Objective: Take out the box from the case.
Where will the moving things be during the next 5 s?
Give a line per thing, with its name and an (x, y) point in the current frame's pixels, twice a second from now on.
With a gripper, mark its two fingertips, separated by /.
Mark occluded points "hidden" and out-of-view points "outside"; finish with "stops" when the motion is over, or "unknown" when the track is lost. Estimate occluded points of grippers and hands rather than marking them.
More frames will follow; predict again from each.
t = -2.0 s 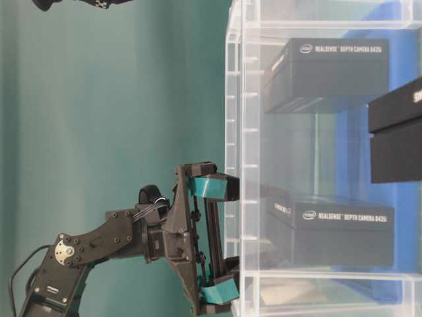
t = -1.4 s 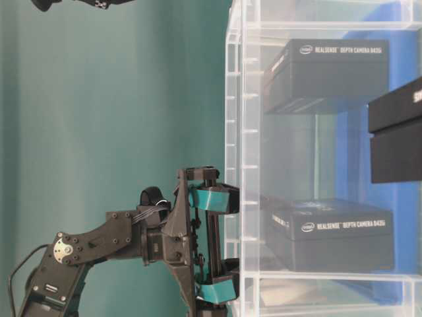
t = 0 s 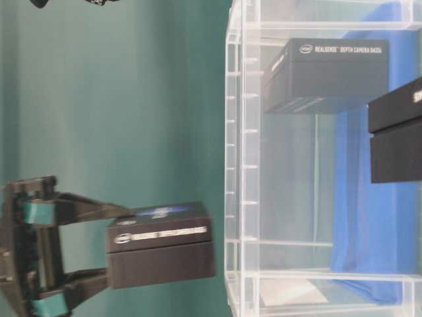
black RealSense camera box: (160, 245) (144, 248) (131, 250) (131, 250) (131, 250) (126, 250) (125, 279) (141, 302) (178, 307) (221, 309) (301, 313)
robot's left gripper: (134, 263)/(129, 217) (107, 268)/(101, 222) (107, 268)/(101, 222) (107, 268)/(101, 222) (107, 268)/(102, 222) (102, 267)/(96, 218) (98, 301)/(92, 238) outside/(73, 302) outside/(85, 316) outside outside

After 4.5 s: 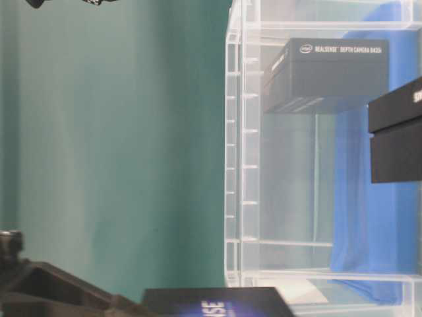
black RealSense camera box: (218, 309) (297, 312) (377, 316) hidden hidden hidden (398, 316) stops

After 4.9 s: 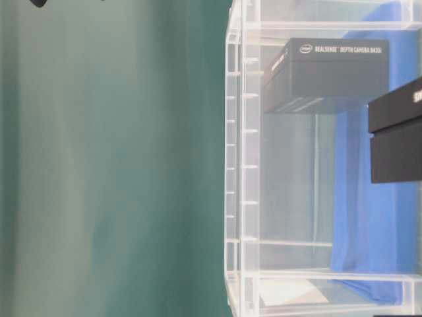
robot's right gripper: outside outside outside outside (189, 61)/outside (195, 108)/(205, 40) (201, 119)/(211, 50) (203, 119)/(213, 51) (209, 120)/(218, 52) (225, 122)/(231, 53) (236, 124)/(240, 55)

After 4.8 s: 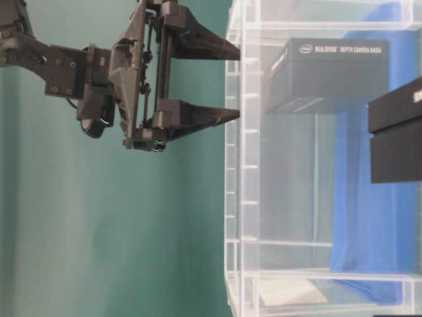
black RealSense camera box: (328, 76) (328, 76) (328, 76) (328, 76) (328, 76) (328, 77) (327, 74) (327, 71) (273, 65) (219, 59) (156, 61)
robot's right gripper: (230, 123)/(235, 54) (242, 126)/(247, 57) (254, 122)/(258, 53) (263, 122)/(269, 53) (281, 123)/(284, 54) (282, 117)/(286, 58) (291, 108)/(294, 57) (288, 112)/(291, 62) (263, 110)/(264, 59) (179, 93)/(182, 43) (126, 94)/(130, 44)

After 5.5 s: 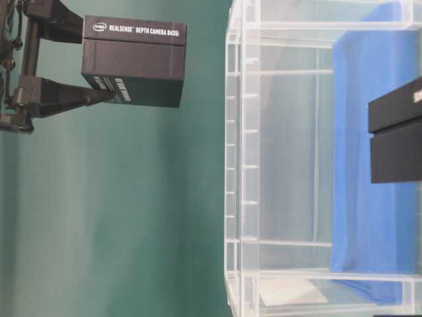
black RealSense camera box: (134, 61) (135, 60) (135, 60) (134, 57) (128, 45) (115, 34) (112, 19) (118, 13) (125, 10) (178, 10) (278, 9)
robot's right gripper: (104, 94)/(110, 43) (104, 94)/(109, 42) (104, 94)/(109, 42) (103, 94)/(108, 43) (96, 82)/(99, 26) (78, 70)/(83, 4) (61, 35)/outside (53, 5)/outside (53, 4)/outside (101, 6)/outside outside

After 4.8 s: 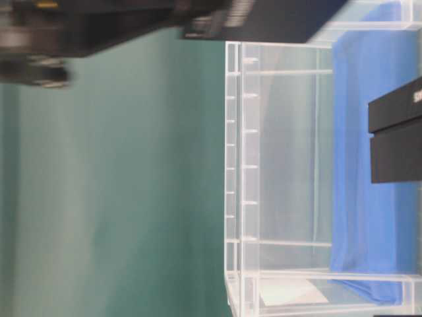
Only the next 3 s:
black RealSense camera box: (258, 10) (312, 8) (365, 7) (393, 8) stops
robot's right gripper: (209, 7)/outside outside outside outside (377, 2)/outside outside outside

